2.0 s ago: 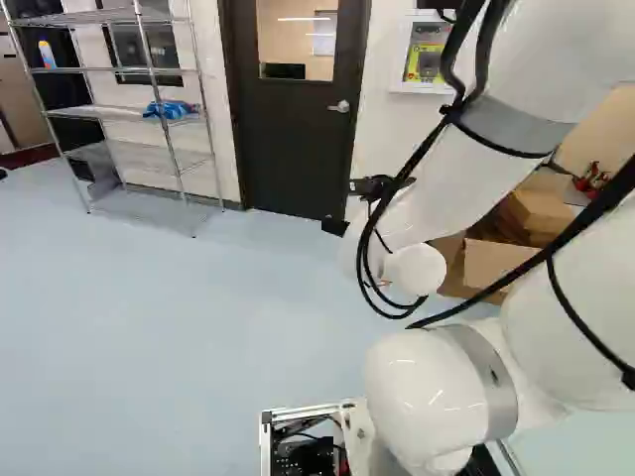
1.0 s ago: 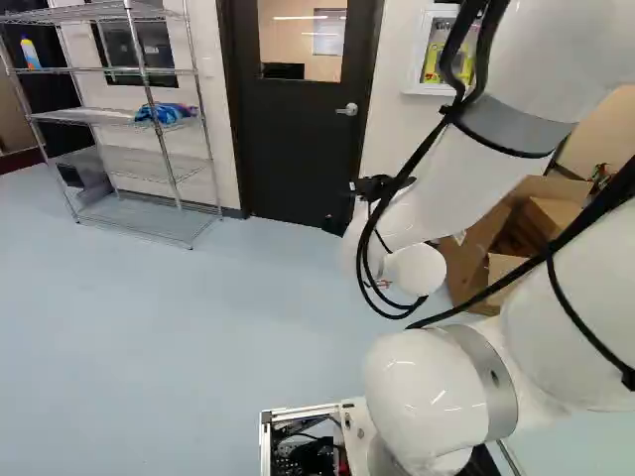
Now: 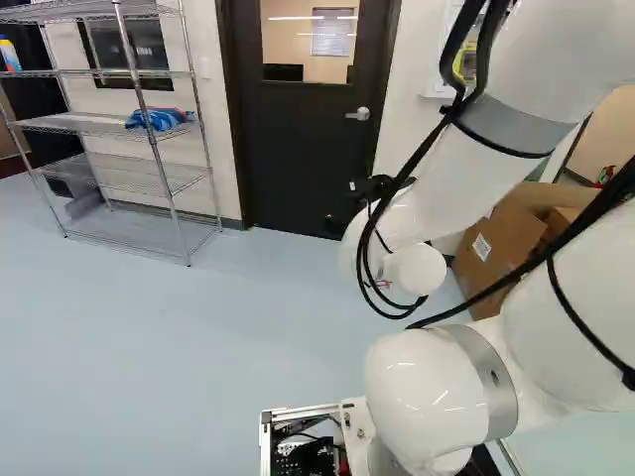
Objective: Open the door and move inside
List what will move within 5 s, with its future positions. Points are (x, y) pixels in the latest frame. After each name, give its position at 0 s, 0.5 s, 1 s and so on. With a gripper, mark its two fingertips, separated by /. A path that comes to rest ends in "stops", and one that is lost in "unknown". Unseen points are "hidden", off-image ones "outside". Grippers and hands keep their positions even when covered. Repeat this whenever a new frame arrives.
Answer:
dark door with window: (306, 116) (304, 118) (283, 120) (276, 123) (279, 125) (282, 127) (286, 130) (277, 134) (261, 138) (252, 143) (253, 147)

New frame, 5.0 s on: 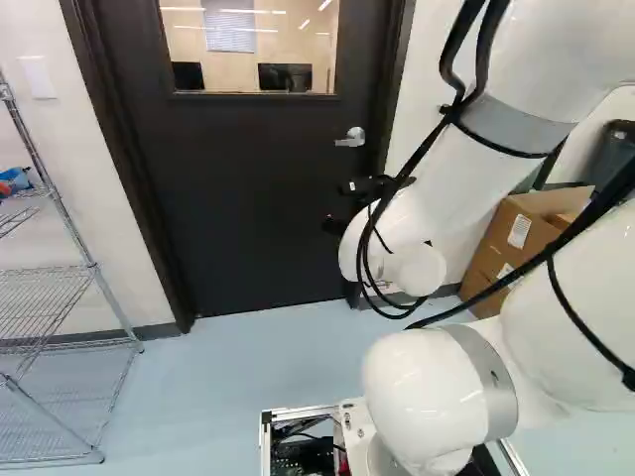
robot's right gripper: (329, 216)/(371, 214) (329, 216)/(371, 214) (329, 216)/(371, 214) (329, 216)/(371, 214) (328, 215)/(371, 213) (327, 199)/(369, 198) (326, 185)/(368, 184) (326, 171)/(368, 170) (325, 157)/(367, 157) (324, 142)/(365, 142) (321, 132)/(362, 133)

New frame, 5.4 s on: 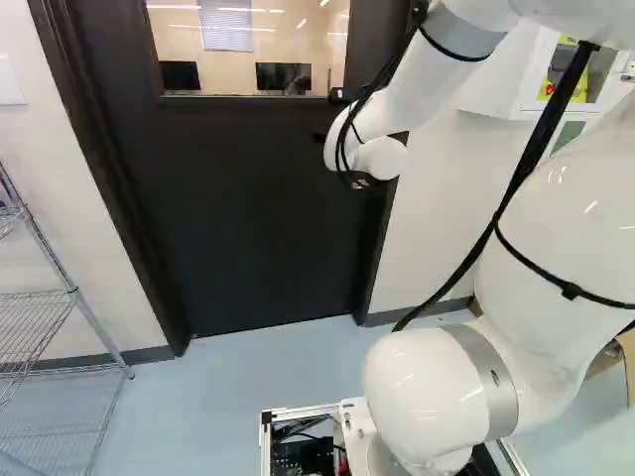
dark door with window: (250, 156) (250, 156) (250, 156) (250, 156) (250, 156) (250, 155) (248, 154) (245, 153) (242, 151) (239, 150) (236, 149)
robot's right gripper: (320, 131)/(359, 131) (319, 142)/(358, 142) (319, 153)/(356, 153) (318, 163)/(355, 163) (318, 173)/(354, 173) (321, 173)/(357, 174) (324, 166)/(359, 174) (326, 163)/(357, 175) (316, 160)/(346, 171) (307, 156)/(336, 168) (304, 156)/(333, 167)

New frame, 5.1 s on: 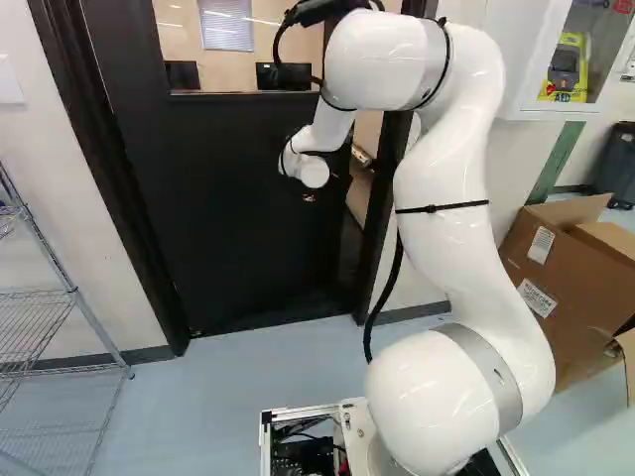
dark door with window: (235, 149) (231, 147) (228, 146) (224, 144) (222, 143) stops
robot's right gripper: (300, 157)/(331, 167) (275, 161)/(307, 164) (260, 163)/(291, 161) (256, 160)/(286, 158) (259, 161)/(290, 160) (263, 165)/(295, 164) (267, 168)/(299, 166) (271, 169)/(305, 167) (277, 170)/(313, 168) (286, 173)/(324, 172) (300, 177)/(338, 176)

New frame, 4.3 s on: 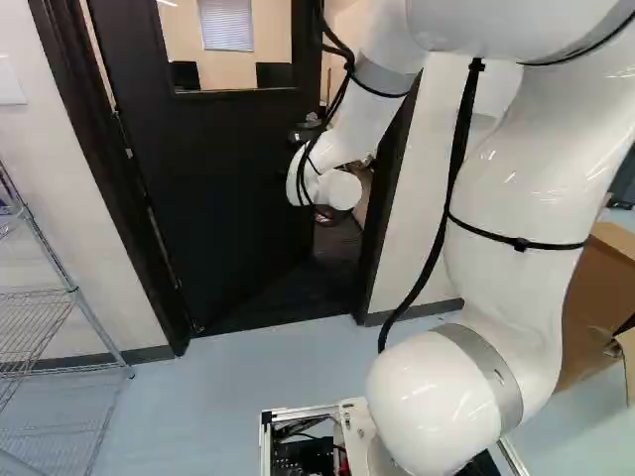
dark door with window: (217, 142) (217, 142) (217, 142) (217, 142) (217, 142) (217, 142) (220, 146) (226, 150) (256, 153) (274, 158) (288, 162)
robot's right gripper: (282, 172)/(319, 170) (294, 175)/(332, 174) (308, 179)/(347, 178) (320, 181)/(359, 180) stops

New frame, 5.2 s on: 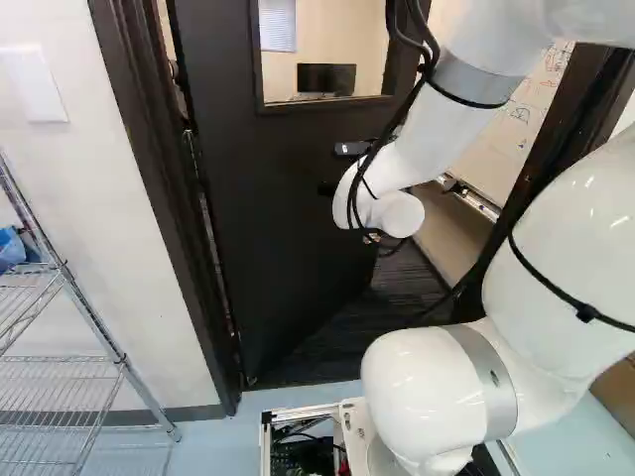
dark door with window: (289, 163) (289, 163) (289, 163) (289, 163) (286, 161) (279, 159) (270, 156) (260, 154) (249, 152) (232, 150) (217, 149)
robot's right gripper: (324, 183)/(364, 181) (323, 181)/(363, 180) (323, 177)/(362, 179) (323, 174)/(361, 180) (322, 172)/(359, 181) (312, 170)/(348, 179) (301, 168)/(336, 177) (289, 166)/(324, 174) (271, 164)/(306, 169) (251, 163)/(286, 164) (239, 161)/(274, 161)

